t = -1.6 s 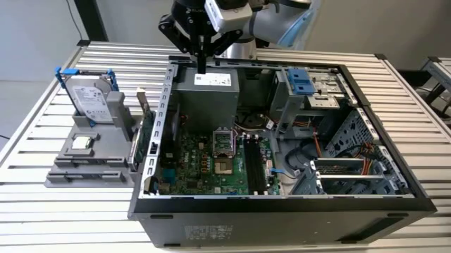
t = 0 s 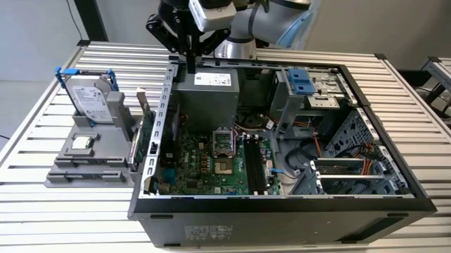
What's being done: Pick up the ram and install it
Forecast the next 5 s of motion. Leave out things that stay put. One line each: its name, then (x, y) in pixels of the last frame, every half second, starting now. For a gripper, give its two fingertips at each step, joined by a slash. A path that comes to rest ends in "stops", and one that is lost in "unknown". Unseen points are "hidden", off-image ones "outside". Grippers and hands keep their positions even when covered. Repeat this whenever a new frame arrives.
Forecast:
gripper: (192, 71)/(192, 71) (186, 70)/(186, 70) (181, 70)/(181, 70) (175, 70)/(175, 70) (168, 70)/(168, 70) (163, 70)/(163, 70) (159, 69)/(159, 69) (153, 69)/(153, 69) (146, 69)/(146, 69) (139, 69)/(139, 69) (132, 69)/(132, 69)

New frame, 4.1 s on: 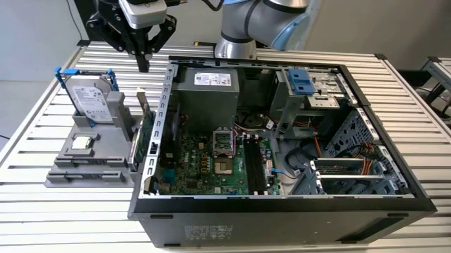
gripper: (145, 69)/(145, 69) (138, 69)/(138, 69) (130, 69)/(130, 69) (123, 68)/(123, 68) (115, 68)/(115, 68) (109, 68)/(109, 68) (102, 68)/(102, 68) (93, 67)/(93, 67) (85, 67)/(85, 67) (77, 67)/(77, 67) (72, 67)/(72, 67)

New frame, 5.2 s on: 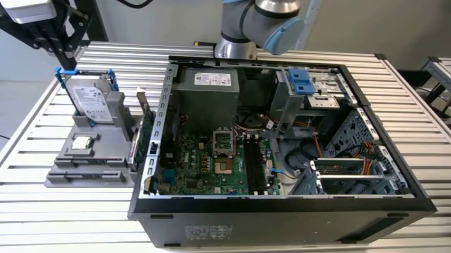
gripper: (71, 67)/(71, 67) (69, 67)/(69, 67) (69, 67)/(69, 67) (66, 70)/(66, 70) (64, 73)/(64, 73) (61, 78)/(61, 78) (59, 82)/(59, 82) (55, 87)/(55, 87) (52, 92)/(52, 92) (49, 96)/(49, 96) (47, 98)/(47, 98)

